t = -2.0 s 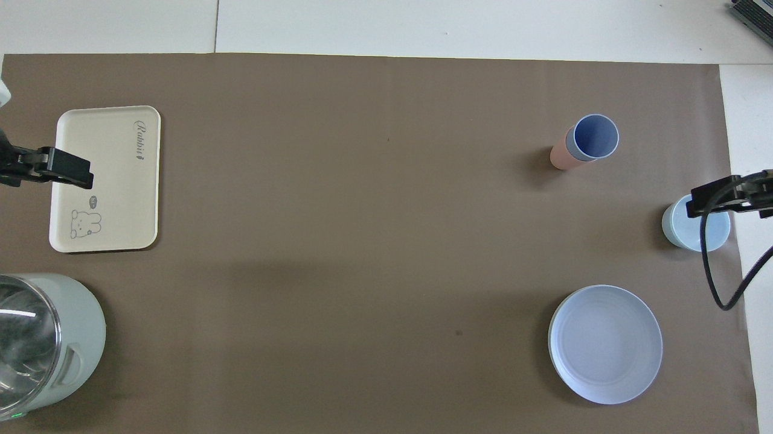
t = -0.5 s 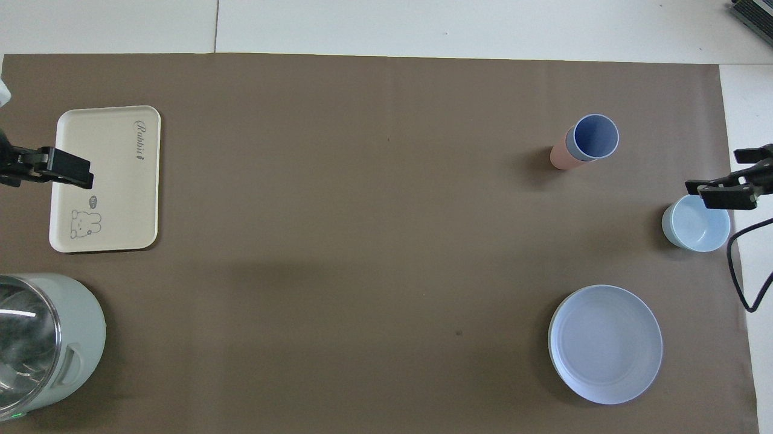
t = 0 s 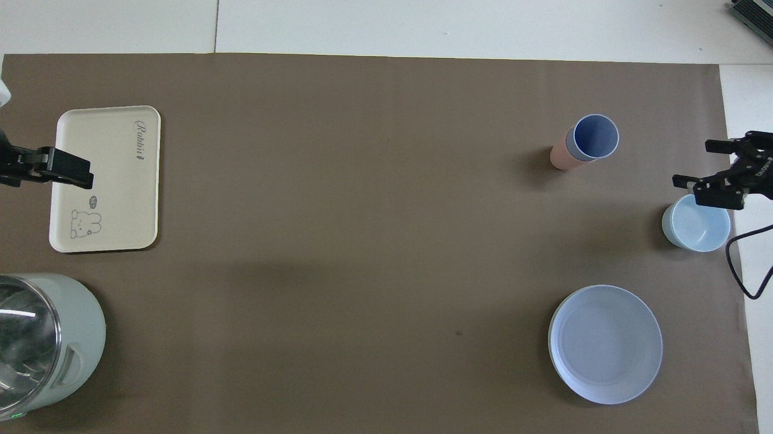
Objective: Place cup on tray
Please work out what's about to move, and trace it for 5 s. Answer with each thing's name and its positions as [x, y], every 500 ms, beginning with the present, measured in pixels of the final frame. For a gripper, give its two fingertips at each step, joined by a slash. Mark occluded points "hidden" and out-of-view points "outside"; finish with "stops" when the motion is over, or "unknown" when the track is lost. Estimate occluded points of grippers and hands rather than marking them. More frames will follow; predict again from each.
blue cup: [587, 141] [587, 141] [587, 141] [587, 141] [587, 141] [587, 141] [587, 141] [587, 141] [590, 132] [592, 115] [583, 116]
pink cup: [576, 147] [576, 147] [576, 147] [576, 147] [576, 147] [576, 147] [576, 147] [576, 147] [581, 139] [588, 123] [582, 125]
robot's left gripper: [85, 180]/[16, 179] [85, 180]/[16, 179] [85, 180]/[16, 179] [85, 180]/[16, 179] [85, 180]/[16, 179] [85, 180]/[17, 179] [83, 180]/[14, 179] [83, 183]/[14, 182] [76, 183]/[7, 183] [79, 183]/[11, 184] [165, 168]/[117, 183]
robot's right gripper: [708, 145]/[676, 178] [662, 142]/[636, 172] [632, 146]/[609, 177] [608, 145]/[584, 175] [595, 138]/[570, 167] [595, 134]/[569, 162] [586, 133]/[559, 161] [585, 132]/[560, 158] [589, 125]/[564, 149] [595, 106]/[565, 135] [591, 109]/[562, 141]

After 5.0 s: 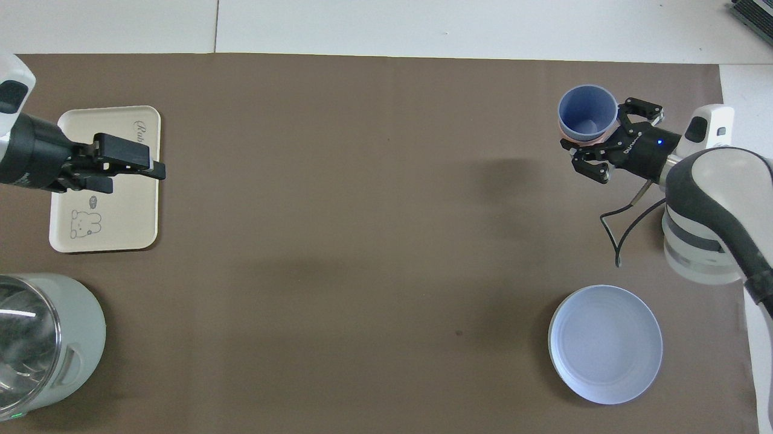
blue cup: [586, 116] [545, 125] [491, 143] [474, 157] [478, 159] [477, 158] [410, 115] [229, 88] [112, 110] [82, 133] [91, 146]
pink cup: [585, 124] [551, 135] [506, 153] [490, 166] [492, 168] [492, 168] [488, 168] [520, 143] [574, 116] [588, 105] [581, 118]
robot's left gripper: [158, 170]/[108, 184] [258, 129]/[225, 158] [371, 98]/[350, 131] [422, 123]/[406, 145] [452, 162]/[444, 171] [445, 160]/[442, 162] [344, 102]/[341, 104] [195, 74]/[192, 76] [51, 105]/[48, 106] [53, 139]/[50, 140] [62, 147]/[59, 148]
robot's right gripper: [592, 108]/[563, 141] [561, 122]/[533, 157] [511, 142]/[483, 179] [498, 152]/[470, 191] [501, 152]/[474, 192] [501, 151]/[474, 191] [501, 151]/[474, 191] [530, 121]/[497, 157] [592, 96]/[559, 123] [597, 90]/[568, 108] [590, 105]/[562, 125]

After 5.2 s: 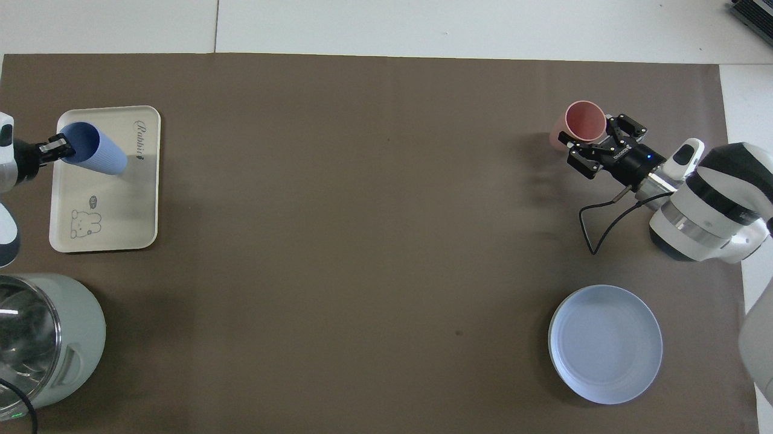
pink cup: [579, 125] [573, 136] stops
robot's left gripper: [63, 146]/[59, 149] [76, 142]/[42, 158] [59, 130]/[12, 148] [47, 156]/outside [74, 166]/[5, 166] [71, 183]/[1, 183] [83, 185]/[17, 186] [84, 187]/[18, 189] [85, 188]/[20, 189] [87, 183]/[21, 184] [92, 181]/[26, 182]
robot's right gripper: [587, 113]/[560, 133] [582, 125]/[555, 147] [582, 127]/[555, 149] [588, 125]/[556, 150] [608, 112]/[571, 135] [602, 113]/[558, 129] [620, 103]/[575, 127] [647, 88]/[607, 126] [664, 107]/[621, 143] [671, 178]/[617, 185] [714, 203]/[652, 195]

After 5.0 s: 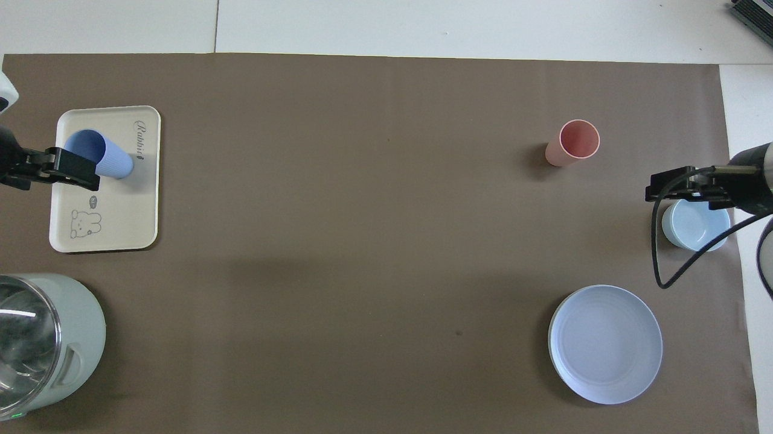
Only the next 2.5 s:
robot's right gripper: [714, 203]/[651, 196] [713, 212]/[649, 203] [738, 210]/[672, 200] [716, 195]/[653, 186] [724, 199]/[659, 190] [733, 199]/[667, 192]

